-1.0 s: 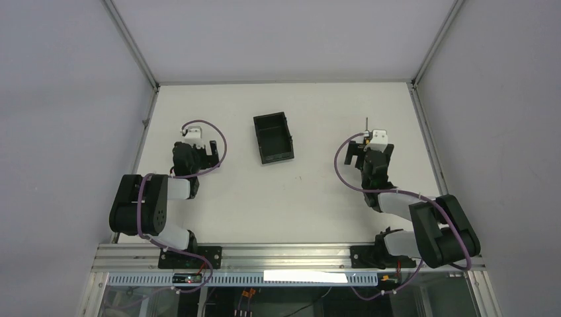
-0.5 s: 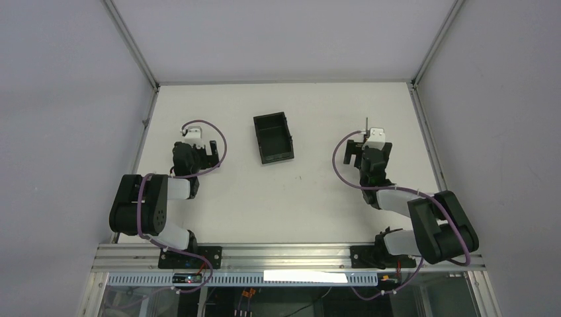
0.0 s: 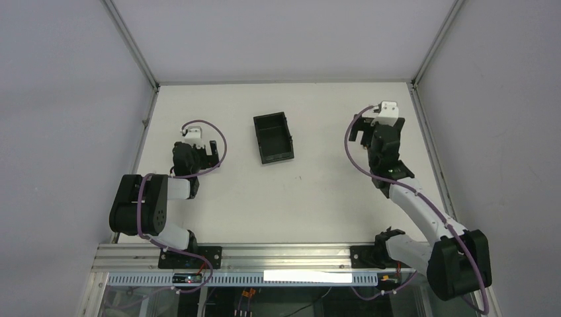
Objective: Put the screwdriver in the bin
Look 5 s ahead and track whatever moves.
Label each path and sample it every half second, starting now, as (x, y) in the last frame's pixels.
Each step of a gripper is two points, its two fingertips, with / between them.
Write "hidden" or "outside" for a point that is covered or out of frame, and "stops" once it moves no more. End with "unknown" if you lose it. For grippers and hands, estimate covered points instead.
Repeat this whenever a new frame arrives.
yellow and black screwdriver: (366, 134) (366, 134) (366, 134) (366, 134) (366, 134) (366, 134) (366, 133) (369, 125) (375, 108) (384, 87) (354, 82)
right gripper: (352, 140)/(393, 144) (363, 114)/(410, 119) (363, 102)/(413, 107) (361, 100)/(408, 103) (356, 115)/(394, 118) (353, 134)/(385, 138) (359, 138)/(374, 140) (365, 131)/(372, 131) (372, 115)/(380, 116) (381, 98)/(389, 99) (351, 94)/(360, 94)

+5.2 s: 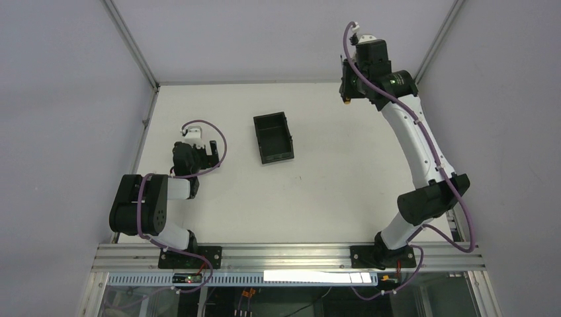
yellow and black screwdriver: (345, 81) (304, 89) (284, 104) (277, 124) hidden hidden (275, 142) stops
right gripper: (342, 93)/(351, 92) (304, 100)/(312, 98) (283, 115)/(292, 111) (276, 132)/(284, 129) (273, 143)/(284, 137) (270, 144)/(290, 135) (270, 128)/(302, 117) (269, 113)/(307, 102) (288, 99)/(331, 91) (324, 88)/(370, 85) (355, 81)/(403, 83)

